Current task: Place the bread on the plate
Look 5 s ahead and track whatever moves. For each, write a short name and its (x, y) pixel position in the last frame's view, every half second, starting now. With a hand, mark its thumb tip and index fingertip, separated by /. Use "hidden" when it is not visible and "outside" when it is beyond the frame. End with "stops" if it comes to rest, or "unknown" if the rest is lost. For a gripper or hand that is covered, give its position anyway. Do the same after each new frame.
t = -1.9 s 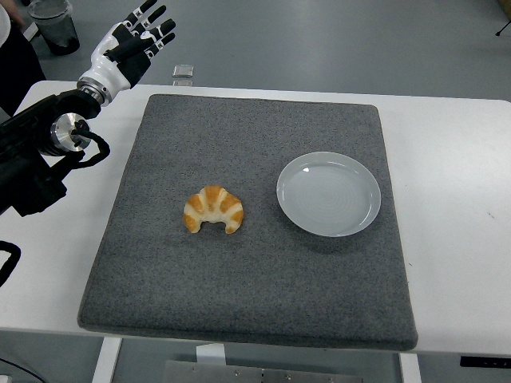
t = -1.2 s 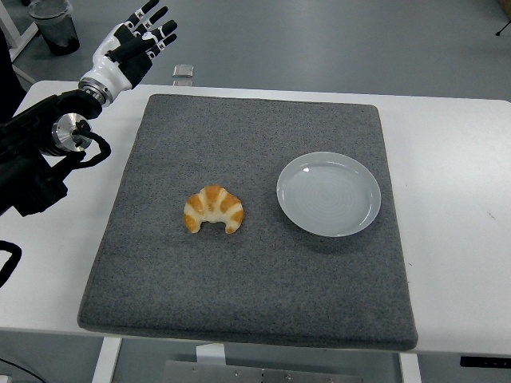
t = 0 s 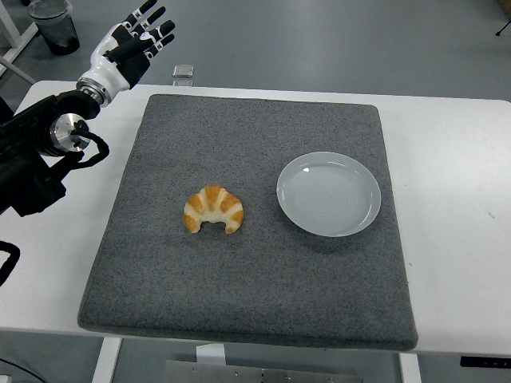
croissant: (213, 207) (213, 207) (213, 207) (213, 207) (213, 207) (213, 207) (213, 207) (213, 207) (213, 207) (211, 195) (199, 161)
black and white robot hand: (172, 24)/(155, 1) (198, 15)/(177, 0) (241, 37)/(222, 0) (227, 72)/(231, 17) (200, 172)/(241, 104) (207, 204)/(244, 143) (213, 228)/(248, 172) (218, 235)/(251, 181) (218, 232)/(247, 191) (218, 211)/(239, 187) (208, 175)/(225, 152)

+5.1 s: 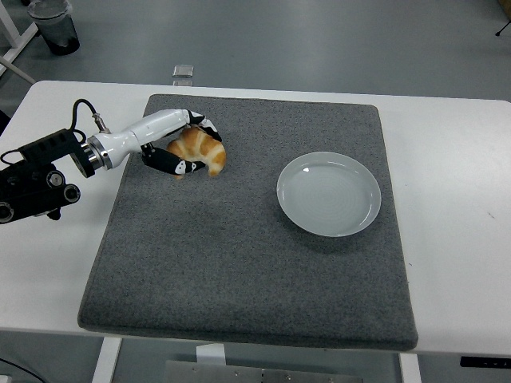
croissant: (196, 150) (170, 89) (182, 40) (280, 72) (332, 122) (326, 160) (318, 179) (316, 185) (314, 192) (318, 192) (322, 188)
black and white robot hand: (204, 164)/(221, 140) (181, 105)/(199, 79) (193, 60)/(214, 31) (287, 91)/(315, 67) (336, 138)/(365, 120) (329, 171)/(355, 158) (321, 189)/(346, 175) (319, 195)/(343, 181) (317, 202)/(339, 187) (322, 204)/(352, 182) (339, 199)/(378, 160)

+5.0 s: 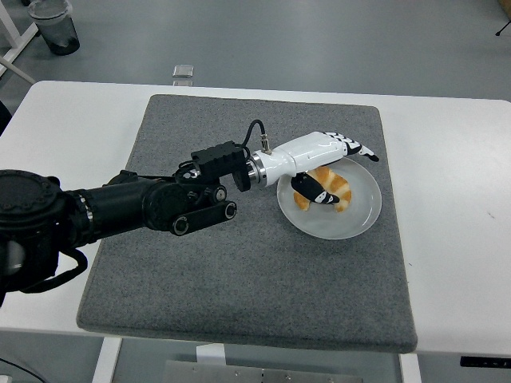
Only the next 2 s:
black and white robot hand: (339, 199)/(378, 160) (308, 105)/(315, 49) (239, 29)/(218, 0) (194, 9)/(171, 0) (183, 24)/(158, 0)

